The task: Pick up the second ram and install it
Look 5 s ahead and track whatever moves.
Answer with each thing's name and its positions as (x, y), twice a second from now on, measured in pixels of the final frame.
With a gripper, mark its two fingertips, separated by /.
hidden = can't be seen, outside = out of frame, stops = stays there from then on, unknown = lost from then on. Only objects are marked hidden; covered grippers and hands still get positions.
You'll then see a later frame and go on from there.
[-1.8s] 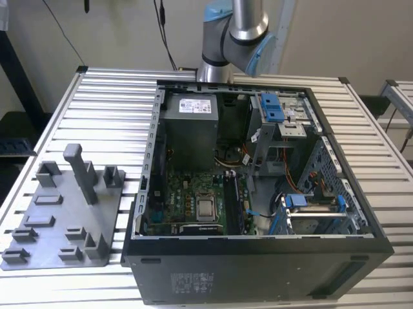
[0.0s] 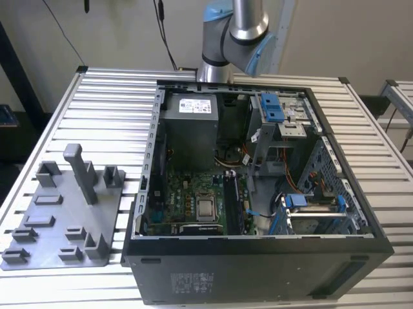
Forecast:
RAM stick with white label: (0, 116) (0, 116) (1, 116) (3, 116) (18, 116) (34, 117) (51, 117) (67, 117) (83, 117) (99, 117) (114, 117)
gripper: outside outside outside outside outside outside (13, 149)/(12, 152) (33, 148)/(32, 151) (52, 147)/(51, 150) (71, 146)/(70, 149) (88, 145)/(88, 148)

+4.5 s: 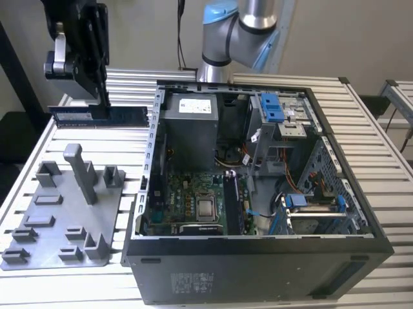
RAM stick with white label: (99, 117) (114, 117) (129, 117) (144, 117) (160, 118) (175, 118) (190, 118) (198, 118) (205, 119) (213, 119) (220, 119)
gripper: (71, 146)/(70, 149) (88, 145)/(88, 148) (106, 144)/(106, 147) (123, 143)/(123, 146) (142, 142)/(142, 145) (161, 142)/(161, 144) (179, 141)/(179, 143) (197, 140)/(197, 142) (204, 140)/(204, 142) (210, 140)/(210, 142) (216, 140)/(216, 142)

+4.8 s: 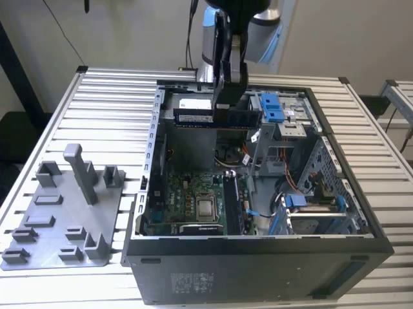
RAM stick with white label: (217, 119) (224, 120) (231, 120) (238, 120) (243, 121) (248, 122) (253, 123) (257, 124) (257, 123) (256, 121) (253, 113)
gripper: (214, 140)/(214, 142) (220, 140)/(220, 142) (229, 139)/(229, 142) (238, 139)/(239, 141) (246, 139)/(246, 141) (259, 140)/(259, 142) (262, 141)/(263, 143) (263, 141)/(264, 143) (263, 141)/(264, 143) (263, 138)/(263, 141) (260, 130)/(260, 132)

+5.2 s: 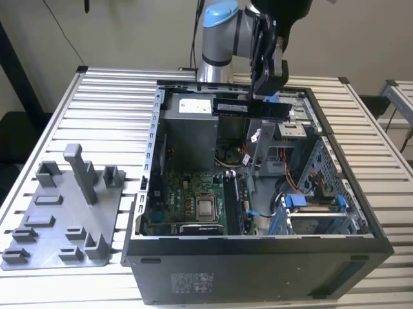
RAM stick with white label: (252, 109) (251, 107) (251, 105) (250, 103) stops
gripper: (259, 126)/(259, 128) (256, 118)/(256, 120) stops

